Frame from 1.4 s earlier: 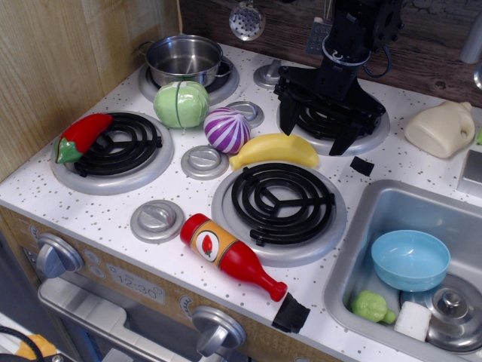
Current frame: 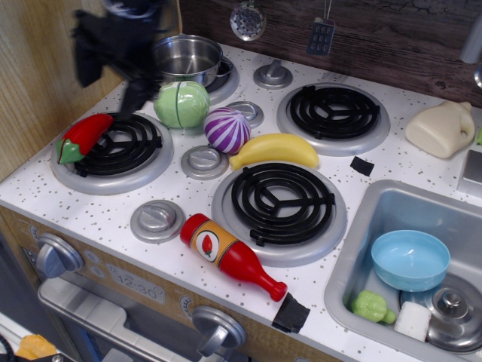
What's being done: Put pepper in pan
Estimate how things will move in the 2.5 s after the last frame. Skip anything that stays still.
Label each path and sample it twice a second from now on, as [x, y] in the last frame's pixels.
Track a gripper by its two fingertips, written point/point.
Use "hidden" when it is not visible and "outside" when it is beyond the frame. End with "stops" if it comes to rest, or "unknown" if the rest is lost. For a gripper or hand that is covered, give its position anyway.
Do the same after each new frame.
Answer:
red toy chili pepper: [82, 137] [82, 137] [82, 138] [89, 133] [115, 100] [133, 52]
black robot gripper: [84, 86]/[123, 118] [69, 106]/[108, 133] [62, 128]/[98, 152] [70, 138]/[103, 158] [97, 105]/[127, 122] [114, 54]/[135, 72]

